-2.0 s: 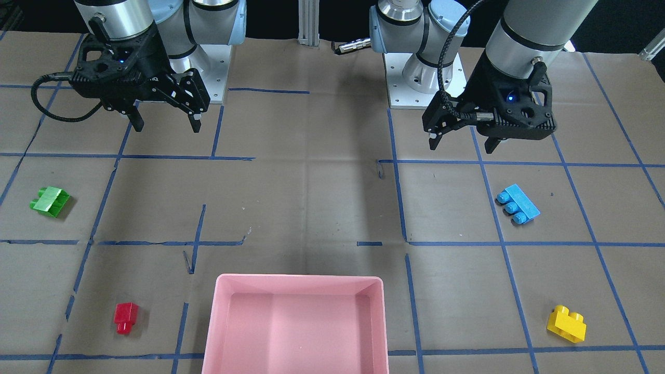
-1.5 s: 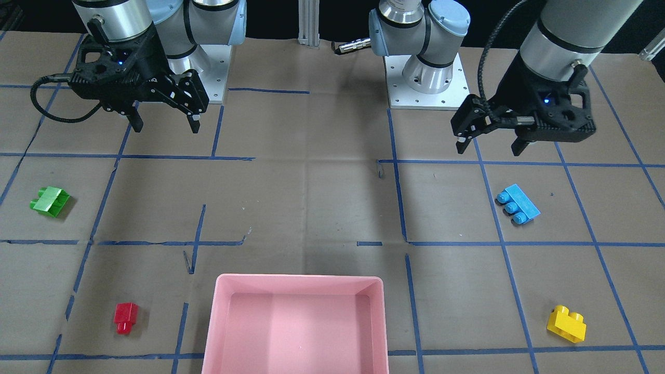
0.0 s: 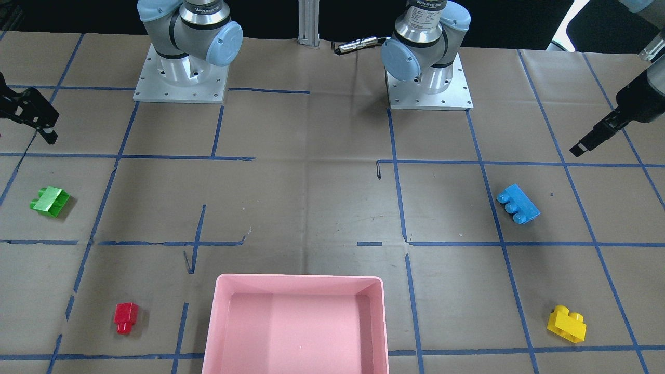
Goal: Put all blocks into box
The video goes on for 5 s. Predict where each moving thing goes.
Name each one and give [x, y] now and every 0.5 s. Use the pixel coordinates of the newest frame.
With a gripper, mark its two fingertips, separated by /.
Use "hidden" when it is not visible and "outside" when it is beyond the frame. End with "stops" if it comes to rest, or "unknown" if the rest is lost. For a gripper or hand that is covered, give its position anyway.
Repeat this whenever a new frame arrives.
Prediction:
green block: [50, 202] [50, 202] [50, 202] [50, 202] [50, 202] [50, 202] [50, 202] [49, 202] [41, 198] [17, 189] [13, 190]
blue block: [517, 204] [517, 204] [517, 204] [517, 204] [517, 204] [517, 204] [517, 204] [517, 204] [528, 203] [561, 202] [555, 213]
robot's left gripper: [598, 135]/[576, 153] [574, 157]/[552, 174] [556, 181]/[534, 198] [545, 204]/[523, 220] [537, 203]/[515, 219] [531, 201]/[510, 217] [529, 203]/[509, 218] [526, 205]/[510, 217] [528, 205]/[513, 215] [560, 200]/[544, 211] [591, 212]/[569, 223]
robot's right gripper: [57, 146]/[5, 145] [48, 162]/[5, 155] [48, 185]/[12, 175] [58, 196]/[25, 186] [61, 198]/[30, 190] [64, 202]/[33, 195] [68, 204]/[38, 197] [68, 205]/[39, 199] [64, 204]/[44, 199] [54, 196]/[33, 191] outside

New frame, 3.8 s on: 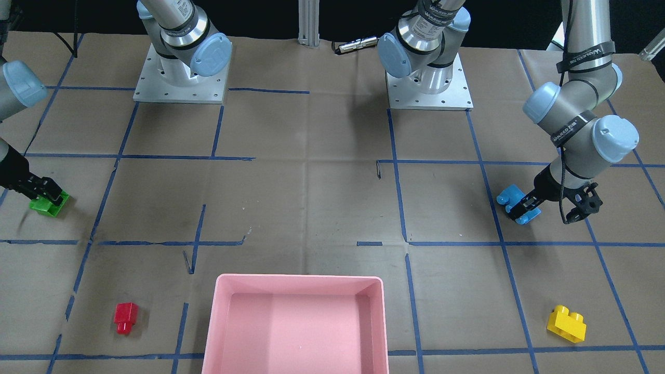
green block: [49, 202] [25, 192] [1, 183] [37, 203] [74, 223] [115, 241] [165, 254] [216, 267] [264, 296] [289, 310] [303, 318]
blue block: [517, 204] [550, 202] [583, 201] [499, 239] [415, 278] [355, 309] [343, 325] [331, 341] stops
robot's left gripper: [526, 206]/[511, 216] [544, 202]/[529, 213] [588, 204]/[569, 215] [563, 245]/[534, 251] [456, 291]/[421, 293] [366, 319]/[333, 323] [353, 331]/[322, 336] [391, 321]/[340, 331] [518, 316]/[471, 333] [615, 308]/[577, 326] [642, 304]/[610, 326]
robot's right gripper: [65, 205]/[43, 199] [62, 201]/[41, 196] [13, 189]/outside outside [48, 222]/[13, 224] [144, 237]/[113, 241] [198, 240]/[167, 244] [232, 261]/[199, 266] [289, 295]/[255, 300] [303, 298]/[259, 304] [271, 292]/[217, 299]

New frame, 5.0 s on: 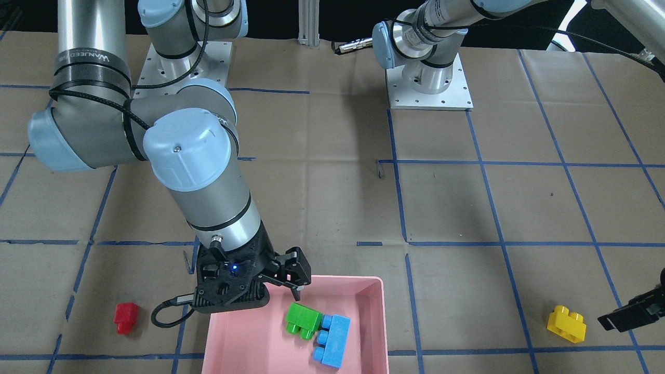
red block: [126, 317] [126, 317] [126, 317] [126, 317] [126, 317] [126, 317] [125, 307] [124, 293] [124, 278] [202, 292] [255, 305]
yellow block: [566, 324] [566, 324] [566, 324] [566, 324] [566, 324] [566, 324] [567, 324] [569, 325] [570, 325] [595, 316] [602, 307]
robot's left gripper: [642, 304]/[610, 326] [639, 294]/[628, 332] [612, 288]/[607, 327] [591, 291]/[587, 329] [579, 303]/[576, 340] [571, 305]/[570, 342] [566, 306]/[564, 341] [562, 314]/[561, 338] [566, 315]/[565, 339] [585, 315]/[586, 341] [609, 285]/[606, 312]
robot's right gripper: [271, 292]/[217, 299] [160, 257]/[98, 257] [137, 261]/[85, 257] [140, 298]/[92, 297] [157, 310]/[112, 317] [150, 308]/[110, 316] [143, 311]/[120, 316] [134, 312]/[117, 315] [143, 276]/[124, 277] [235, 273]/[218, 273] [278, 303]/[262, 303]

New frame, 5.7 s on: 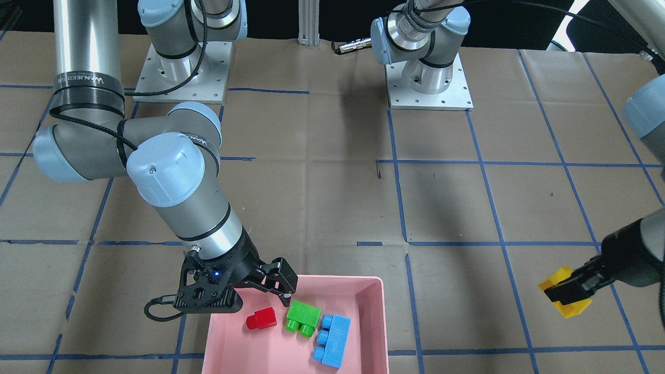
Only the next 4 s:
yellow block: [565, 292] [485, 305] [405, 318] [353, 330] [359, 340] stops
robot's left gripper: [564, 281]/[543, 296] [490, 282]/[460, 290] [398, 286]/[367, 294] [363, 314]/[334, 322] [371, 331]/[331, 342] [390, 313]/[338, 327] [427, 245]/[373, 252] [459, 192]/[406, 190] [449, 181]/[398, 179]
robot's right gripper: [284, 300]/[238, 301] [231, 237]/[181, 238] [190, 170]/[136, 167] [184, 142]/[127, 138] [192, 138]/[139, 133] [195, 140]/[144, 134] stops

